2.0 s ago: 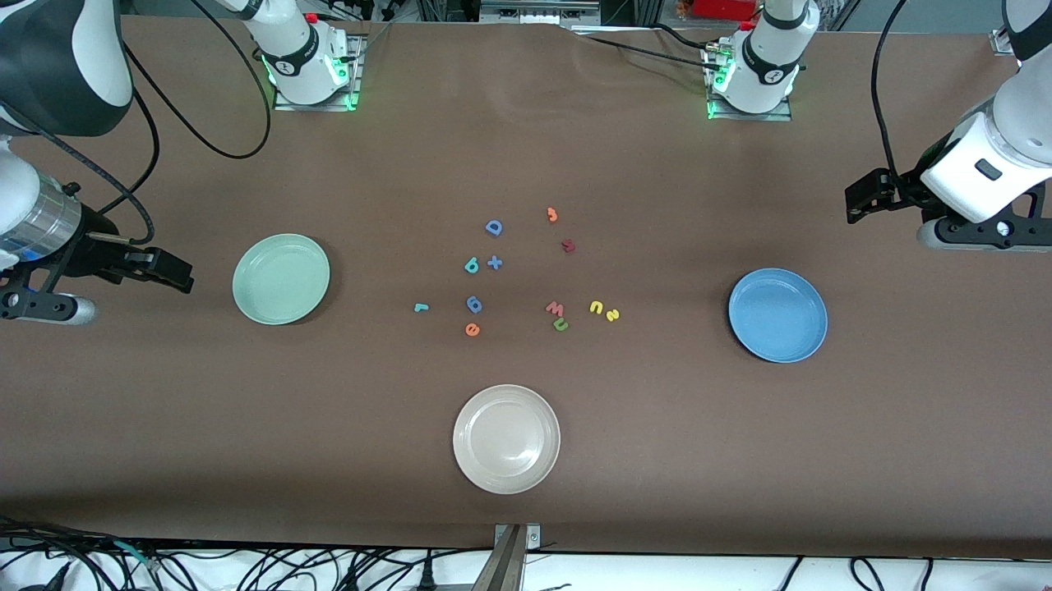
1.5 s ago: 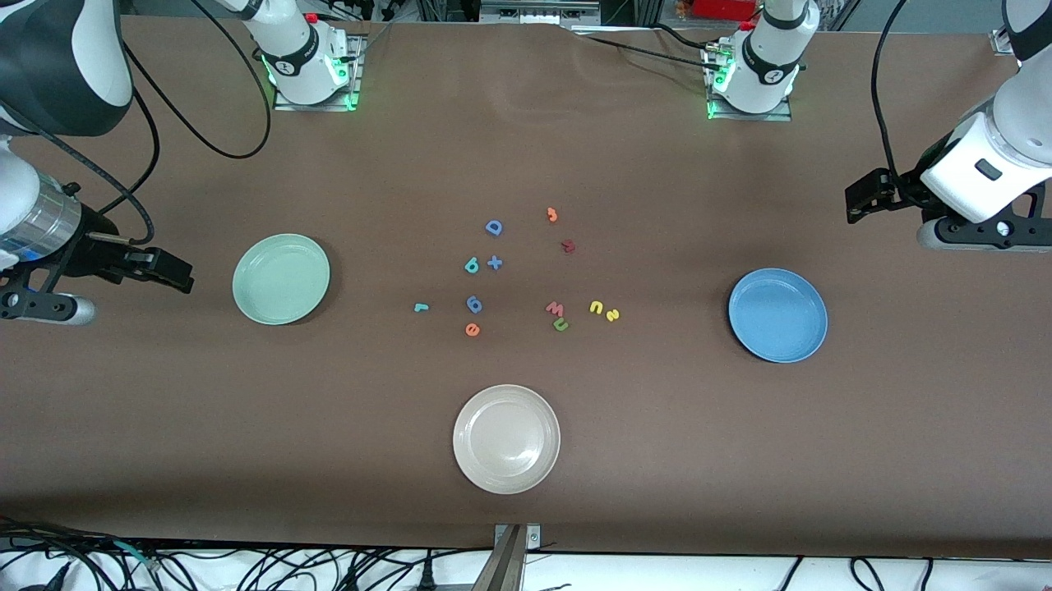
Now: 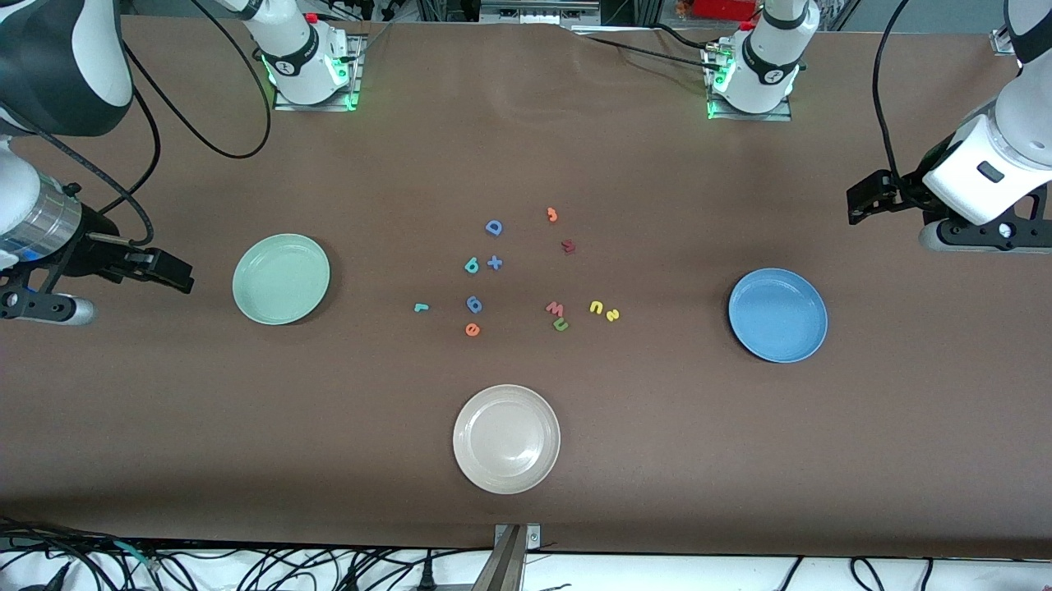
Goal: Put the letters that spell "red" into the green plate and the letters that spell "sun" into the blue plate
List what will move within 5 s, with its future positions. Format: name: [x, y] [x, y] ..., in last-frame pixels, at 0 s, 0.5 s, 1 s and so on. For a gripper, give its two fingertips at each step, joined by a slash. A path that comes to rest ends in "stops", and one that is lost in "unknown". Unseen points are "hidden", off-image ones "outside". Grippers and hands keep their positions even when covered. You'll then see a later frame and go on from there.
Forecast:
robot's left gripper: [853, 217]/[922, 218] [855, 217]/[924, 219] [856, 217]/[924, 219] [856, 217]/[924, 219] [855, 218]/[923, 220] [853, 220]/[921, 222] [853, 220]/[921, 222] [842, 221]/[907, 223] [834, 229]/[898, 234] [832, 219]/[896, 223] [798, 214]/[857, 222]
robot's right gripper: [125, 278]/[188, 288] [126, 278]/[188, 288] [126, 278]/[188, 288] [126, 278]/[188, 288] [126, 278]/[188, 287] [146, 276]/[207, 286] [146, 275]/[207, 286] [148, 274]/[208, 285] [148, 273]/[208, 285] [165, 272]/[225, 281] [267, 265]/[323, 279]

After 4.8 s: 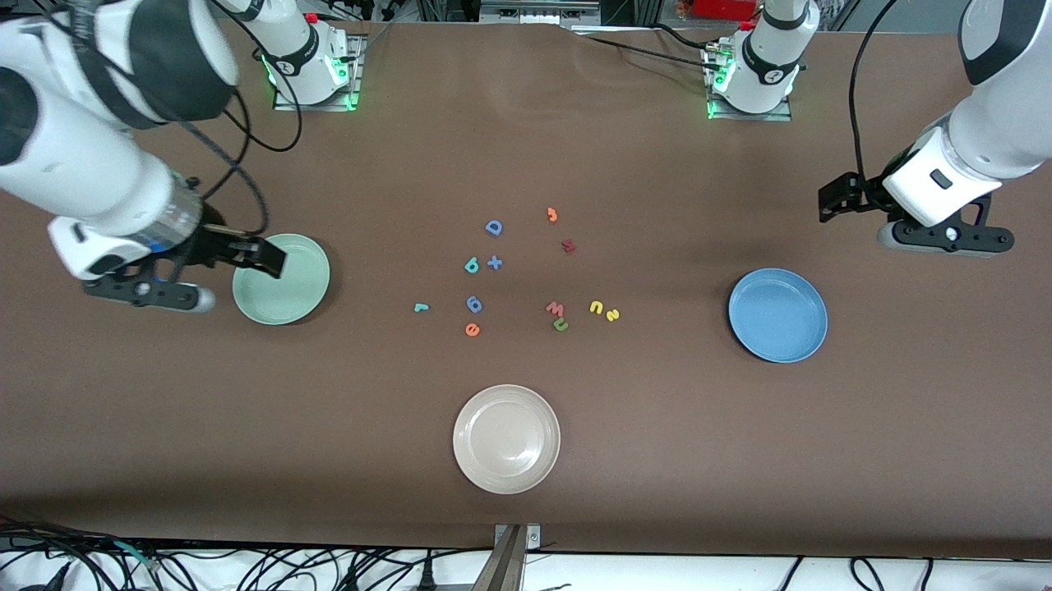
robot's left gripper: [822, 215]/[884, 221] [750, 245]/[805, 257] [697, 296]/[745, 302] [656, 308]/[699, 294] [619, 337]/[649, 311] [599, 326]/[621, 304] [604, 323]/[616, 311] [620, 322]/[629, 315] [695, 328]/[707, 321] [775, 336]/[788, 332] [756, 337]/[788, 328]
robot's right gripper: [218, 263]/[278, 273] [329, 275]/[379, 296] [394, 295]/[433, 319] [396, 287]/[431, 311] [406, 288]/[437, 311] [406, 289]/[435, 310] [405, 293]/[433, 314] [408, 296]/[430, 313] [410, 299]/[430, 314] [411, 303]/[431, 318] [419, 310]/[428, 316]

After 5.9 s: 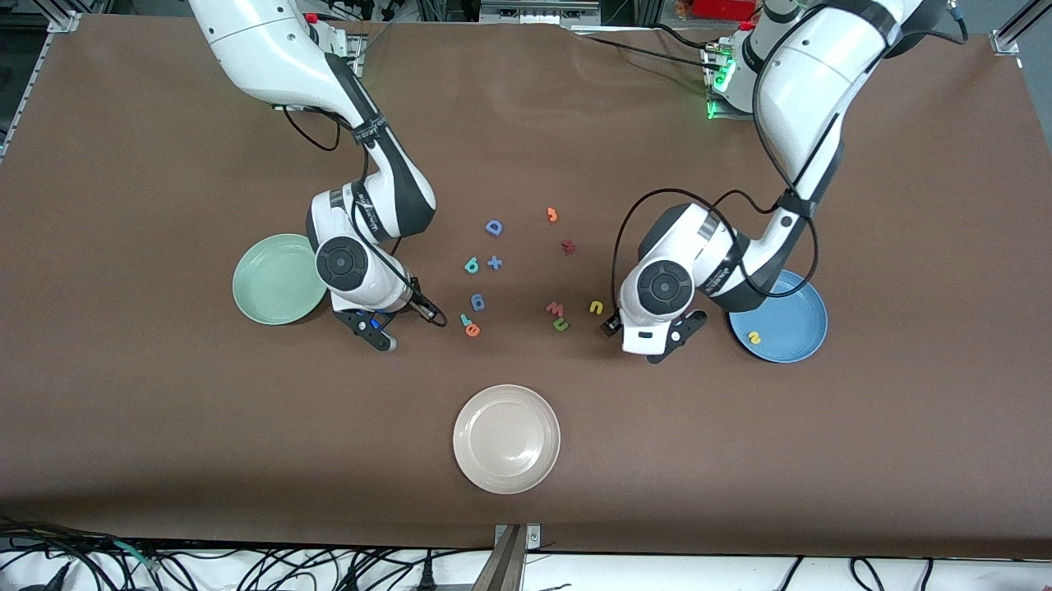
robot's left gripper: [615, 320]/[648, 292] [593, 324]/[617, 294] [591, 320]/[611, 294] [587, 315]/[605, 290] [591, 310]/[599, 299] [594, 310]/[601, 300] [646, 313]/[656, 304] [723, 314]/[735, 308] [767, 317]/[789, 310] [738, 317]/[783, 307] [683, 307]/[728, 302]
robot's right gripper: [418, 302]/[423, 306] [458, 287]/[463, 291] [473, 269]/[478, 274] [459, 257]/[480, 278] [450, 254]/[478, 283] [456, 250]/[482, 280] stops

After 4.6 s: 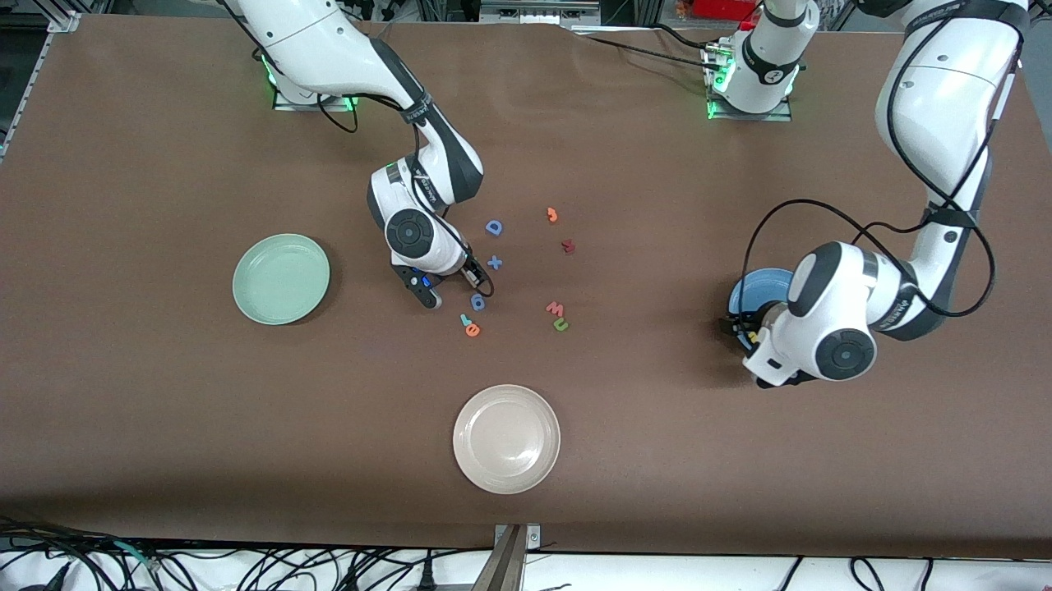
teal letter d: hidden hidden hidden hidden hidden hidden [361, 241] [267, 262] [287, 287] hidden hidden
robot's left gripper: [730, 315]/[776, 306] [670, 306]/[715, 301] [614, 309]/[658, 309] [566, 330]/[608, 332] [541, 320]/[582, 321] [544, 320]/[582, 321] [555, 323]/[571, 323] [561, 325]/[577, 325] [615, 329]/[632, 329] [703, 323]/[721, 325] [767, 325]/[785, 328]
robot's right gripper: [459, 254]/[477, 275] [459, 254]/[477, 275] [462, 257]/[480, 279] [465, 259]/[480, 278] [468, 264]/[477, 275] [455, 255]/[463, 264] [355, 242]/[366, 250] [259, 267]/[272, 273] [259, 279]/[275, 285] [249, 277]/[292, 291] [310, 288]/[354, 307]

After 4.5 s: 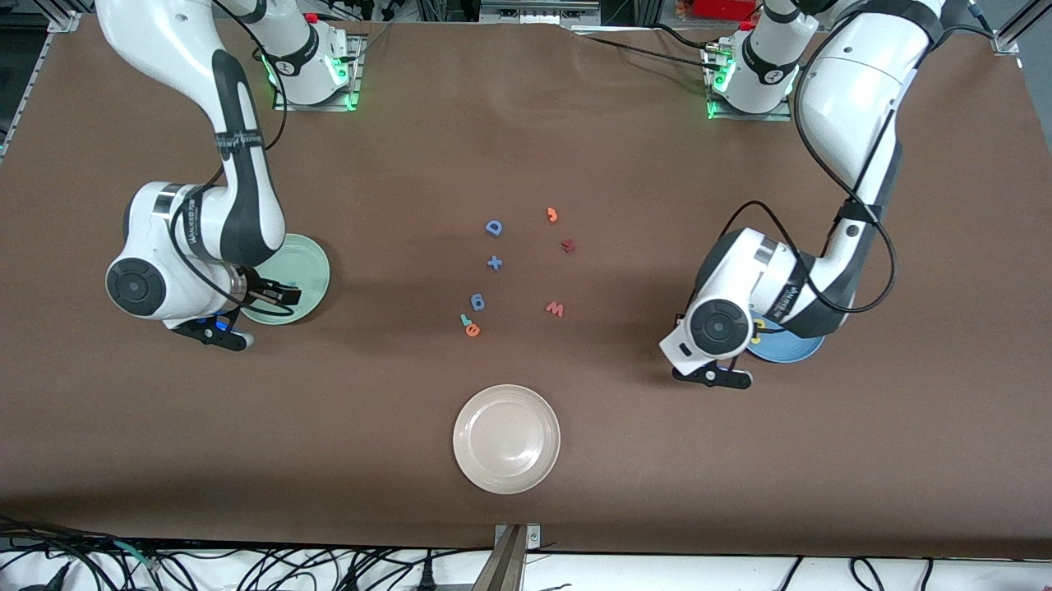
robot's left gripper: [704, 323]/[722, 325] [768, 324]/[786, 328] [780, 322]/[811, 329] [770, 317]/[823, 331] [819, 297]/[887, 308] [843, 259]/[910, 266] [838, 216]/[905, 222] [835, 221]/[901, 227] [844, 222]/[912, 227] stops
robot's right gripper: [249, 277]/[292, 291] [312, 288]/[356, 307] [405, 321]/[441, 344] [444, 326]/[477, 348] [441, 334]/[481, 344] [450, 330]/[491, 331] [429, 345]/[472, 341] [440, 340]/[481, 336] [448, 335]/[485, 332] [457, 335]/[481, 334] [460, 335]/[481, 334]

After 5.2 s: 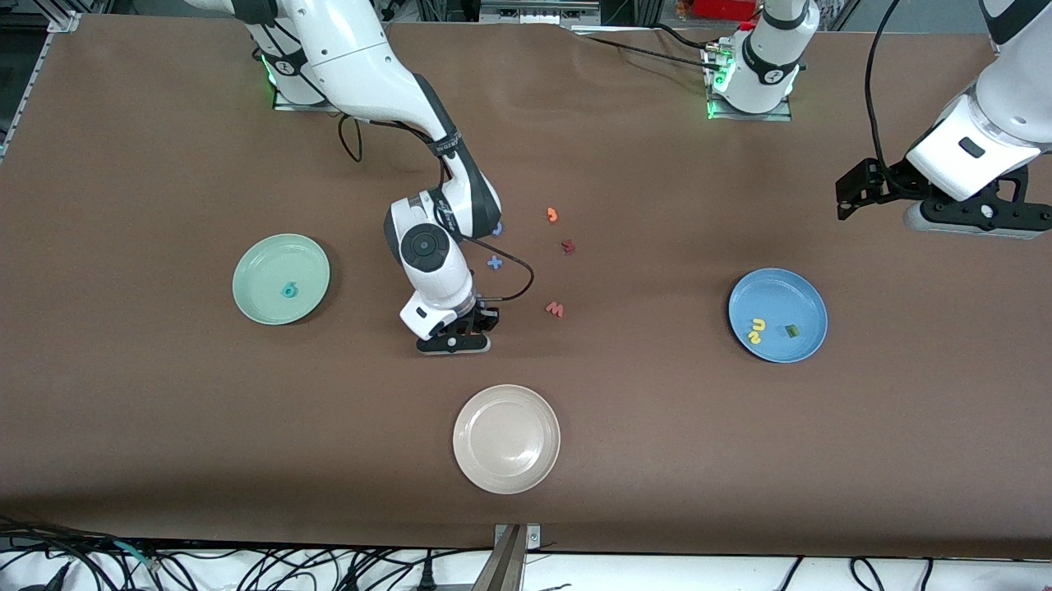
robot's right gripper: [464, 334]/[480, 334] [466, 334]/[479, 333] [439, 329]/[453, 329] [352, 322]/[369, 321] [261, 305]/[278, 305] [255, 278]/[269, 277] [266, 267]/[287, 266] [268, 275]/[309, 274] [333, 273]/[378, 280] [421, 285]/[462, 293] [436, 302]/[476, 310]

